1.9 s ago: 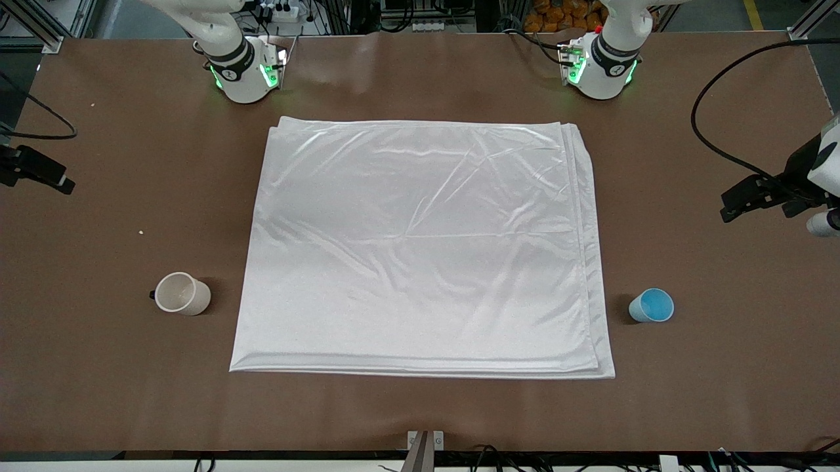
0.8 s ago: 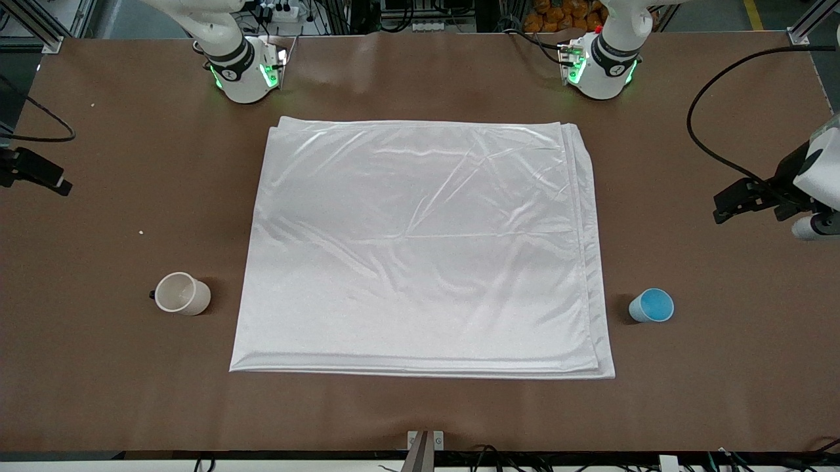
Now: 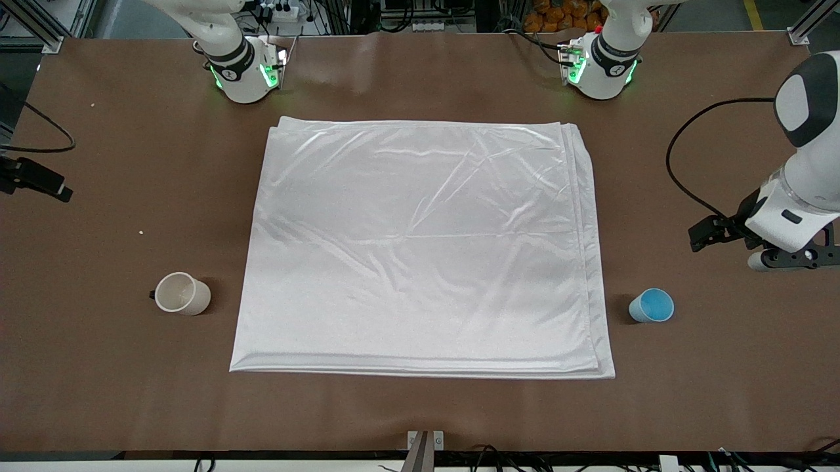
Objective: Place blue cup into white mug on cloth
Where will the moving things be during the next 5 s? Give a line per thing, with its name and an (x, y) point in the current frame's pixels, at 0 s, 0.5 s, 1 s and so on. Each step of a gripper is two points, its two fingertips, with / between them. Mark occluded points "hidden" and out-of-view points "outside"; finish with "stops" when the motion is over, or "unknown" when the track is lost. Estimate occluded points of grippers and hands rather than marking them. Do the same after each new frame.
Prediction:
blue cup: (651, 305) (651, 305) (651, 305) (651, 305) (651, 305) (651, 305) (651, 305) (659, 308) (665, 303) (672, 297) (673, 292)
robot's left gripper: (694, 248)/(744, 245) (685, 267)/(730, 264) (667, 288)/(707, 284) (659, 295)/(697, 291) (656, 298)/(693, 295) (658, 303)/(691, 301) (664, 304)/(676, 304) (673, 310)/(674, 310) (681, 310)/(682, 310) (691, 300)/(693, 300) (689, 296)/(691, 296)
robot's right gripper: (16, 189)/(67, 196) (22, 209)/(73, 207) (39, 249)/(87, 232) (74, 277)/(113, 250) (99, 293)/(127, 258) (125, 300)/(142, 264) (135, 312)/(145, 275) (142, 314)/(149, 278) (155, 311)/(160, 276) (158, 308)/(163, 278) (164, 298)/(165, 290)

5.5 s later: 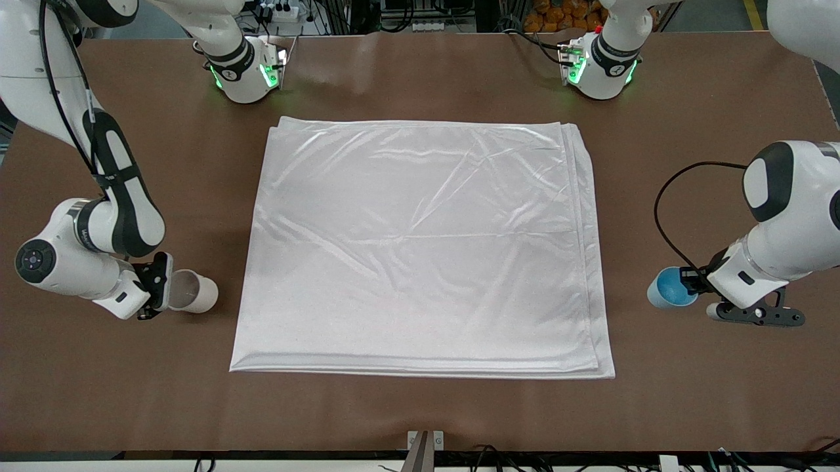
white mug with black handle: (190, 291) (224, 285) (278, 273) (352, 248) (390, 235) (403, 234) stops
blue cup: (672, 287) (670, 287) (666, 286) (660, 284) (659, 283) (659, 283) (658, 283) (658, 283) (658, 283) (564, 252) (513, 231)
robot's left gripper: (690, 291)/(692, 291) (690, 290)/(691, 291) (681, 290)/(683, 290) (677, 288)/(679, 288) (677, 288)/(679, 288) (677, 288)/(679, 288) (675, 287)/(677, 287) (675, 287)/(677, 288) (675, 287)/(677, 288) (581, 255)/(583, 256) (528, 234)/(529, 234)
robot's right gripper: (170, 301)/(171, 294) (195, 297)/(196, 289) (249, 286)/(249, 279) (326, 256)/(326, 249) (365, 242)/(366, 235) (380, 239)/(380, 233) (382, 244)/(382, 234) (369, 260)/(374, 226) (288, 251)/(305, 212) (185, 229)/(220, 190) (95, 229)/(145, 196)

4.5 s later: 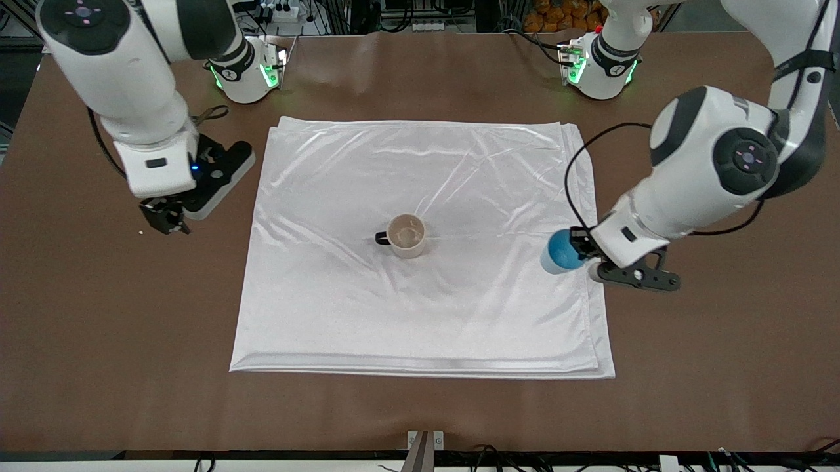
blue cup: (564, 252) (513, 231) (479, 220) (440, 213) (415, 218) (409, 224) (407, 229) stops
robot's left gripper: (581, 255)/(583, 256) (528, 234)/(529, 234) (494, 219)/(495, 219) (453, 213)/(455, 213) (428, 215)/(429, 215) (422, 225)/(423, 225) (419, 225)/(421, 225) (410, 226)/(431, 226) (407, 236)/(448, 235) (455, 255)/(499, 248) (524, 260)/(571, 250)
robot's right gripper: (185, 229)/(220, 190) (95, 229)/(145, 196) (69, 222)/(123, 195) (67, 212)/(124, 199) (68, 208)/(122, 206) (83, 194)/(135, 197) (85, 182)/(136, 187) (89, 183)/(138, 187) (71, 182)/(120, 189) (59, 179)/(107, 187) (29, 164)/(81, 173)

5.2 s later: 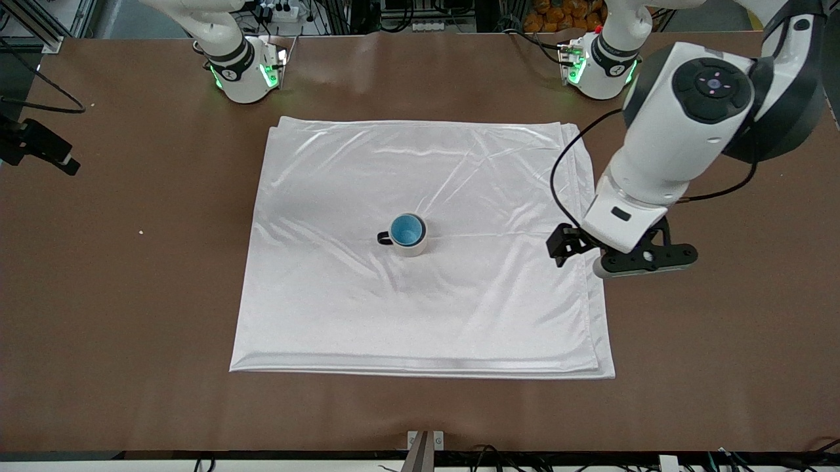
robot's left gripper: (560, 263)/(610, 257) (606, 265)/(658, 264) (635, 267)/(687, 265) (649, 267)/(702, 264) (654, 267)/(707, 264) (665, 266)/(718, 263) (677, 258)/(732, 255) (711, 244)/(770, 243) (715, 240)/(772, 240) (718, 231)/(776, 232) (721, 225)/(779, 226)
robot's right gripper: (22, 161)/(74, 170) (20, 175)/(71, 185) (15, 175)/(67, 186) (13, 176)/(63, 187) (9, 178)/(60, 188) (8, 178)/(59, 188) (4, 177)/(56, 188) outside/(46, 186) stops

